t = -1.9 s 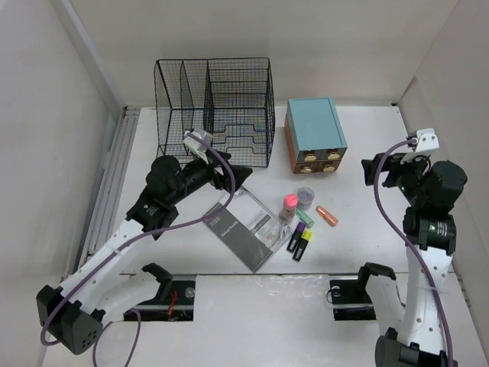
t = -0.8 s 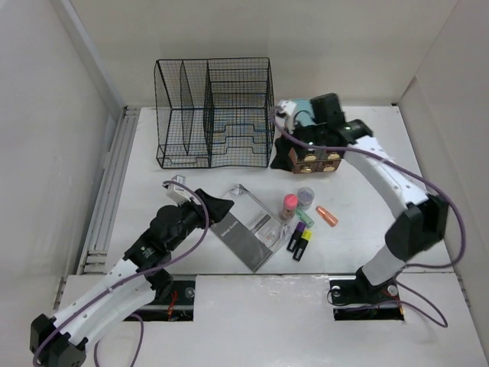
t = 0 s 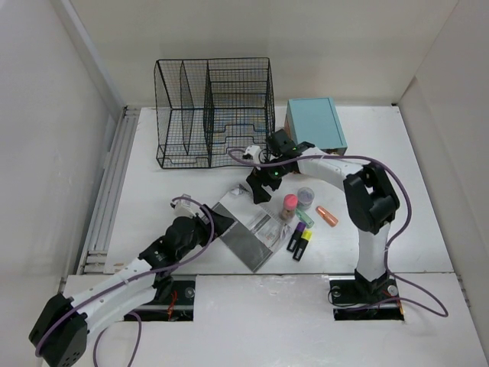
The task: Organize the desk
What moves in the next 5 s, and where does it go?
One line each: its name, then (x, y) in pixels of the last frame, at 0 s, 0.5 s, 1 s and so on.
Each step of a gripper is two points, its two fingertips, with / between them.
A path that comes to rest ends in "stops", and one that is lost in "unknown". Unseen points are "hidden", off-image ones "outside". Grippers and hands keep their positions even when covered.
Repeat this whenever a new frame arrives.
grey and white setup guide booklet: (246, 227) (246, 227) (247, 227) (250, 228) (253, 226) (256, 226) (258, 228) (261, 229) (247, 208) (207, 145) (180, 87)
robot's left gripper: (219, 229)/(232, 219) (217, 234)/(232, 225) (221, 241)/(237, 231) (226, 243)/(242, 233) (217, 243)/(236, 232) (220, 241)/(236, 231) (233, 225)/(242, 221) (239, 225)/(240, 224) (238, 212)/(239, 213) (192, 160)/(195, 160) (178, 81)/(182, 80)
robot's right gripper: (255, 202)/(263, 186) (253, 207)/(261, 192) (249, 211)/(255, 196) (251, 207)/(252, 205) (251, 205)/(251, 204) (258, 203)/(258, 202) (259, 207)/(258, 206) (264, 208)/(263, 208) (267, 213)/(257, 199) (300, 179)/(295, 158) (335, 171)/(340, 150)

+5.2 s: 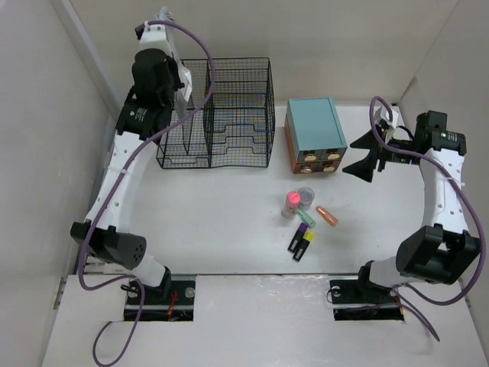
grey and white setup guide booklet: (176, 69) (185, 75) (197, 91) (197, 99) (197, 104) (191, 110) stops
robot's left gripper: (167, 67)/(171, 67) (179, 65)/(183, 65) (193, 82)/(196, 82) (190, 94)/(193, 94) (186, 103)/(189, 103) (172, 86)/(186, 84) (178, 74)/(199, 73) (229, 167)/(251, 175) (232, 171)/(253, 180) stops
robot's right gripper: (343, 168)/(350, 146) (343, 169)/(350, 148) (342, 170)/(350, 149) (342, 171)/(349, 150) (342, 173)/(347, 152) (342, 173)/(347, 151) (345, 160)/(349, 156) (320, 160)/(339, 146) (302, 168)/(317, 163) (301, 163)/(314, 161) (304, 157)/(315, 157)

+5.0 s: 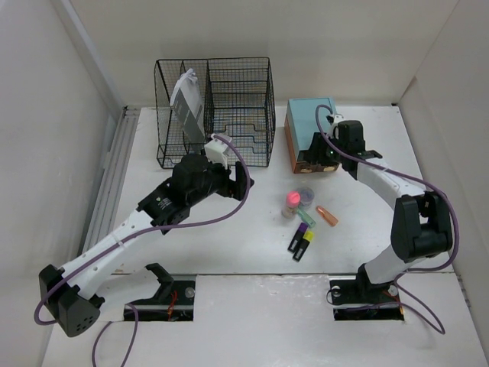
pink-capped bottle: (291, 204) (291, 204) (291, 204) (291, 204) (291, 204) (291, 204) (291, 204) (288, 204) (286, 182) (305, 159) (319, 156)
small clear drawer with gold knob: (309, 156) (309, 157) (310, 159) (313, 167) stops
robot's right gripper: (304, 157)/(315, 158) (304, 157)/(314, 157) (306, 165)/(316, 165) (311, 181)/(320, 180) (302, 193)/(318, 188) (291, 206)/(302, 194) (286, 204)/(299, 191) (283, 204)/(292, 196) (279, 180)/(286, 170) (305, 147)/(317, 139) (315, 155)/(326, 147)

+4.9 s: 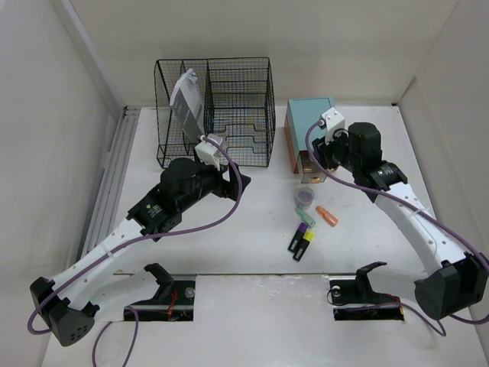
pink-capped bottle: (320, 155) (314, 161) hidden hidden hidden (310, 164) (310, 162) hidden hidden (307, 154) (307, 154)
small clear drawer with gold knob: (313, 167) (313, 167) (313, 167) (313, 167) (313, 167) (313, 167) (312, 166) (309, 156) stops
robot's left gripper: (228, 167)/(250, 178) (228, 167)/(250, 178) (228, 167)/(250, 178) (228, 167)/(250, 178) (228, 167)/(250, 178) (228, 167)/(250, 178) (228, 169)/(250, 179) (228, 168)/(250, 179) (237, 172)/(252, 180) (276, 200)/(280, 202) (280, 198)/(293, 203)
robot's right gripper: (313, 152)/(325, 144) (311, 165)/(319, 154) (304, 166)/(309, 153) (307, 162)/(312, 150) (306, 166)/(317, 145) (307, 170)/(307, 170) (304, 186)/(304, 186) (310, 165)/(310, 165) (315, 164)/(326, 154) (331, 164)/(343, 162) (325, 159)/(337, 161)

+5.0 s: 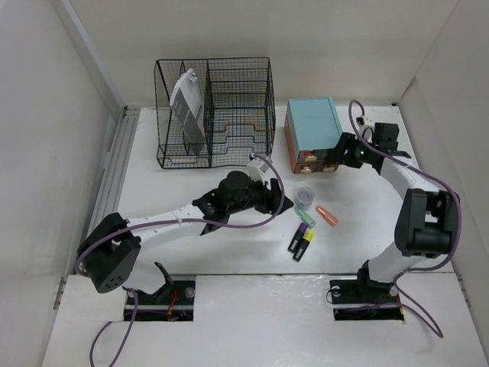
small clear drawer with gold knob: (333, 154) (333, 154) (335, 161) (337, 165) stops
robot's left gripper: (281, 198)/(293, 203) (279, 200)/(291, 205) (283, 203)/(295, 208) (296, 189)/(312, 198) (294, 186)/(312, 196) (295, 187)/(313, 197) (297, 194)/(314, 205) (298, 190)/(315, 203) (303, 187)/(319, 199) (300, 189)/(316, 200) (301, 191)/(314, 200)
robot's right gripper: (325, 158)/(337, 161) (328, 155)/(335, 157) (330, 170)/(338, 171) (333, 178)/(341, 179) (334, 180)/(341, 180) (334, 181)/(340, 182) (334, 182)/(340, 182) (334, 182)/(341, 183) (334, 183)/(341, 183) (334, 183)/(341, 183) (333, 195)/(336, 196)

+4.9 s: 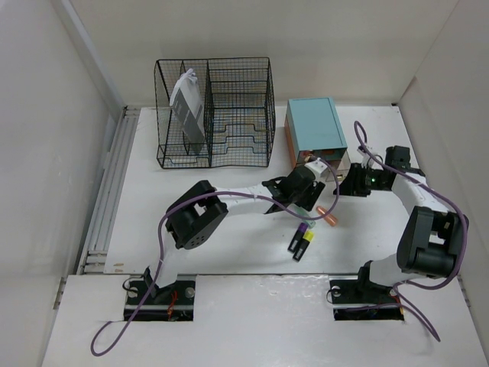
small clear drawer with gold knob: (338, 166) (338, 166) (338, 166) (338, 166) (338, 166) (338, 166) (338, 166) (338, 166) (337, 165) (334, 157) (333, 155)
robot's left gripper: (301, 191)/(314, 200) (298, 192)/(311, 201) (306, 167)/(321, 175) (322, 139)/(337, 147) (328, 146)/(342, 154) (331, 150)/(344, 159) (329, 145)/(345, 156) (310, 150)/(311, 150) (272, 188)/(292, 198) (263, 195)/(287, 207) (261, 204)/(284, 215)
robot's right gripper: (334, 192)/(337, 192) (327, 196)/(336, 197) (332, 188)/(341, 182) (362, 165)/(362, 165) (369, 163)/(369, 163) (368, 163)/(368, 163) (367, 163)/(367, 163) (357, 169)/(357, 169) (338, 182)/(338, 182) (334, 169)/(334, 169) (329, 163)/(329, 163)

